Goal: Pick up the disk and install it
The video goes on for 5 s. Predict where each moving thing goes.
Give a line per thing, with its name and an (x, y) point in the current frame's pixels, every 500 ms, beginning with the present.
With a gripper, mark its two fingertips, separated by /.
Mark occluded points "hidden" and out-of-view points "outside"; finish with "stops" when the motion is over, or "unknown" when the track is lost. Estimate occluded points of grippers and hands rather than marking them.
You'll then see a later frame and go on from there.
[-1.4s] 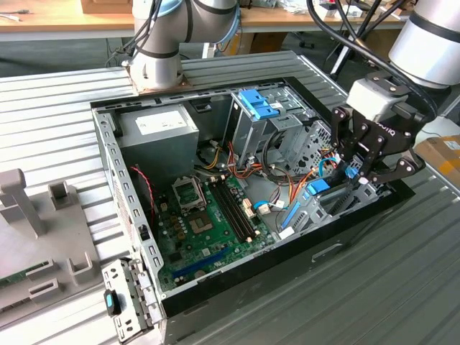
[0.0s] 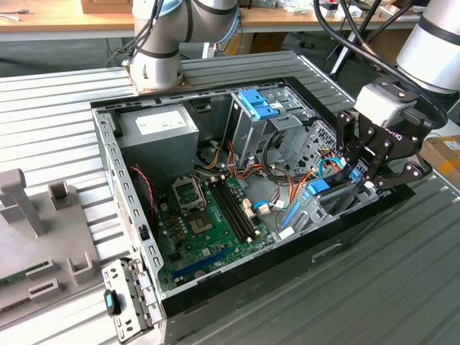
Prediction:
gripper: (345, 178)/(358, 190) (345, 177)/(358, 188) (345, 177)/(358, 188) (349, 180)/(351, 183) (348, 181)/(351, 183) (345, 179)/(347, 182) (343, 182)/(346, 185) (346, 187)/(348, 190) (345, 186)/(347, 189) stops

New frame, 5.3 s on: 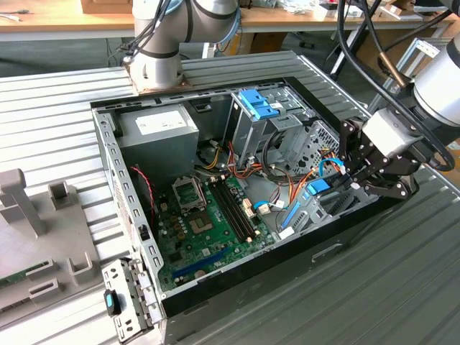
gripper: (342, 184)/(344, 187) (340, 182)/(343, 184) (341, 180)/(343, 182) (338, 174)/(340, 177) (342, 181)/(344, 184) (343, 182)/(345, 185) (344, 182)/(346, 184) (345, 183)/(346, 183) (343, 179)/(349, 187) stops

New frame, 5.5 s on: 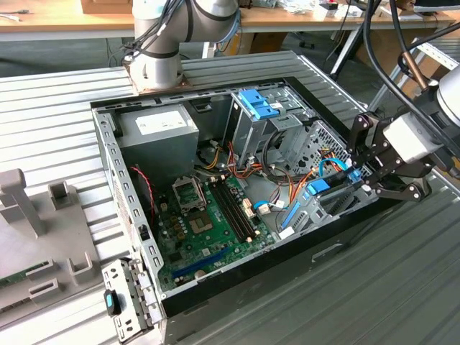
gripper: (346, 176)/(353, 187) (349, 180)/(350, 182) (349, 181)/(350, 181) (351, 179)/(354, 183) (352, 178)/(355, 182) (354, 177)/(357, 181) (354, 180)/(357, 184) stops

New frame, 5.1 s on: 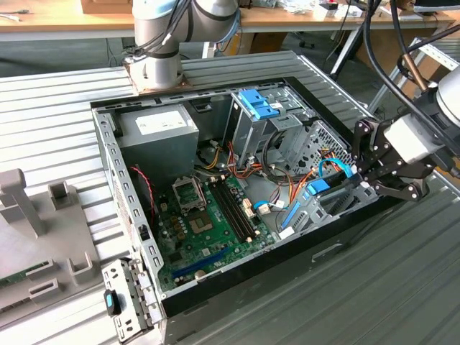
blue SATA cable: (333, 160) (329, 160) (325, 161) (324, 161) (326, 160) (329, 160) (333, 160) (336, 161) (335, 160) (331, 157) (327, 154)
gripper: (351, 183)/(351, 184) (348, 185)/(348, 186) (339, 177)/(339, 177) (341, 180)/(341, 180) (343, 189)/(343, 189) (348, 188)/(348, 188) (353, 187)/(353, 187) (358, 194)/(358, 194) (359, 195)/(359, 195) (348, 183)/(348, 183) (343, 177)/(343, 177)

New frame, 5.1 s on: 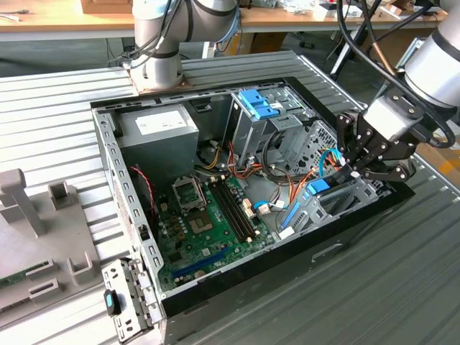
blue SATA cable: (326, 153) (326, 152) (325, 152) (325, 151) (324, 151) (324, 151) (320, 150) (319, 148) (318, 147) (321, 146) (323, 145)
gripper: (343, 176)/(343, 177) (340, 171)/(340, 172) (337, 168)/(337, 168) (337, 167)/(337, 168) (337, 167)/(337, 168) (333, 163)/(341, 172) (331, 161)/(342, 173) (330, 158)/(340, 171) (328, 155)/(339, 168) (335, 153)/(345, 166) (343, 152)/(353, 164)

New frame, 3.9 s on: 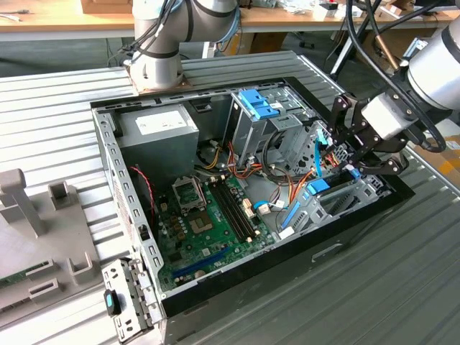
gripper: (328, 155)/(338, 168) (333, 154)/(343, 166) (343, 152)/(353, 164) (342, 150)/(353, 162) (345, 137)/(355, 150) (347, 135)/(358, 147) (345, 138)/(356, 150) (342, 141)/(353, 153) (341, 145)/(352, 157) (341, 147)/(352, 159) (339, 149)/(351, 161)

